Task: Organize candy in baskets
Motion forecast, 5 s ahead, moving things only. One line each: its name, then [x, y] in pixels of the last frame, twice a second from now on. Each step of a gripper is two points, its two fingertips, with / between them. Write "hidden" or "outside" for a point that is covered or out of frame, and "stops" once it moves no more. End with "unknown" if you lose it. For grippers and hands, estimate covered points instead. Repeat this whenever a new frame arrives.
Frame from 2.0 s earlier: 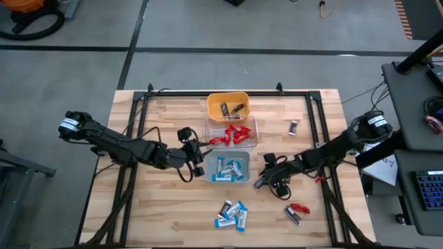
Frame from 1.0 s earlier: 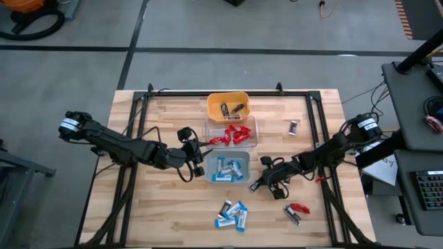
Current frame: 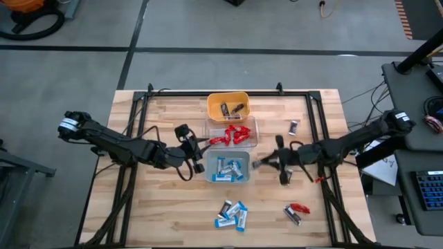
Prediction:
brown candy bar: [258, 164] [245, 120] [235, 106] [228, 109] stops
robot's left gripper: [209, 139]/[211, 144] [207, 137]/[208, 141] [198, 135]/[200, 140] [197, 136]/[199, 140] [197, 136]/[199, 140] [197, 136]/[199, 140] [197, 136]/[199, 140] [200, 139]/[202, 143] [207, 150]/[207, 154] [206, 172]/[205, 177] [208, 196]/[207, 202]
robot's right gripper: [259, 161]/[259, 160] [250, 112]/[250, 111] [237, 99]/[237, 98] [231, 96]/[232, 96] [230, 99]/[234, 94] [248, 102]/[252, 98] [279, 108]/[285, 105] [281, 109]/[288, 106] [275, 123]/[281, 119] [271, 161]/[273, 155] [264, 200]/[264, 194]

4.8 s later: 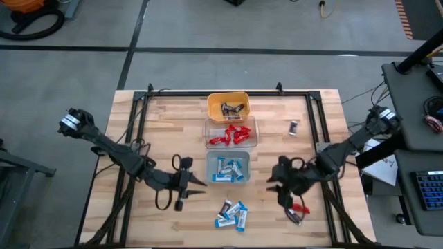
robot's left gripper: [207, 187]/[206, 192] [210, 207]/[208, 212] [211, 217]/[210, 222] [219, 227]/[218, 232] [217, 232]/[217, 234] [218, 234]/[218, 234] [220, 227]/[220, 227] [218, 219]/[218, 219] [217, 221]/[217, 222] [217, 216]/[216, 225] [218, 215]/[216, 224]
robot's right gripper: [267, 188]/[267, 182] [258, 214]/[257, 208] [249, 228]/[249, 222] [246, 230]/[245, 224] [247, 235]/[246, 229] [246, 232]/[245, 226] [243, 225]/[242, 219] stops

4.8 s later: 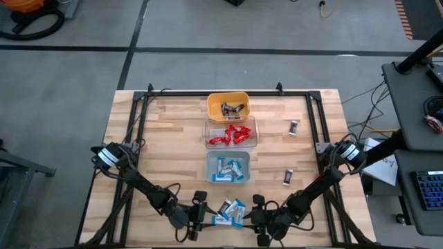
blue and white candy bar: [222, 221] [223, 220] [224, 220] [225, 220] [225, 221] [224, 216] [223, 196] [222, 164] [221, 161] [218, 165] [218, 164]
robot's left gripper: [217, 216]/[216, 225] [219, 215]/[218, 224] [219, 214]/[218, 223] [219, 215]/[218, 220] [219, 218]/[219, 218] [220, 217]/[220, 217] [216, 191]/[216, 191] [214, 161]/[214, 161] [214, 158]/[215, 161] [212, 159]/[213, 165] [203, 155]/[204, 161]
robot's right gripper: [243, 225]/[243, 219] [243, 225]/[243, 219] [243, 225]/[243, 219] [243, 225]/[243, 219] [243, 226]/[243, 219] [243, 226]/[242, 219] [243, 226]/[243, 219] [250, 198]/[250, 191] [254, 173]/[257, 167] [271, 168]/[274, 164] [287, 174]/[293, 170]

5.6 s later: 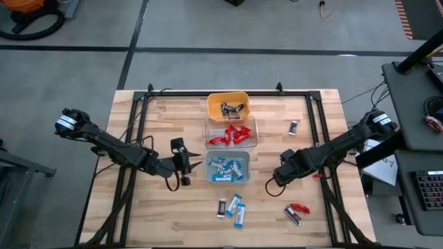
brown candy bar: hidden hidden hidden hidden [242, 106] [236, 108] [229, 110] stops
robot's right gripper: [288, 176]/[295, 172] [284, 178]/[291, 175] [282, 174]/[285, 173] [271, 168]/[272, 168] [260, 120]/[261, 120] [238, 92]/[238, 91] [234, 100]/[238, 95] [255, 99]/[261, 94] [274, 137]/[280, 132] [287, 180]/[291, 171] [299, 200]/[303, 191]

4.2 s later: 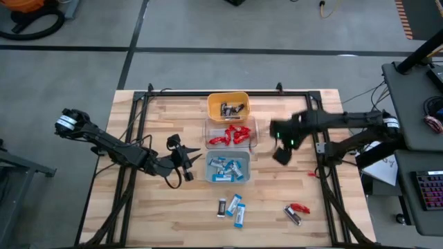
red wrapped candy: [300, 208] [300, 208] [300, 208] [300, 208] [300, 208] hidden hidden [267, 162] [250, 141] [245, 131] [243, 129]
robot's right gripper: [281, 155]/[285, 148] [293, 191]/[297, 182] [300, 201]/[304, 192] [297, 209]/[300, 200] [296, 209]/[299, 201] [297, 205]/[297, 204] [291, 187]/[292, 186] [265, 161]/[265, 160] [248, 140]/[248, 139] [245, 123]/[245, 123] [242, 126]/[244, 123]

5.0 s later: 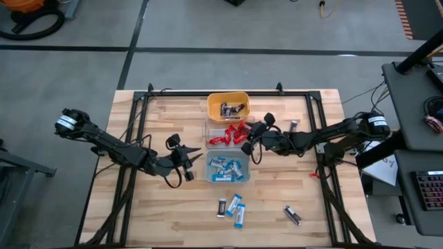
red wrapped candy: [243, 129] [244, 133] [244, 137] [243, 142] stops
robot's left gripper: [201, 149]/[203, 153] [201, 149]/[203, 153] [202, 149]/[203, 152] [204, 155]/[205, 158] [210, 182]/[210, 186] [217, 208]/[217, 212] [218, 211]/[218, 216] [220, 209]/[220, 220] [221, 206]/[221, 217] [221, 206]/[221, 215] [221, 211]/[221, 212]
robot's right gripper: [242, 126]/[244, 123] [241, 129]/[246, 122] [245, 132]/[250, 127] [246, 130]/[251, 123] [257, 172]/[257, 165] [267, 209]/[267, 204] [264, 218]/[264, 211] [262, 219]/[261, 210] stops

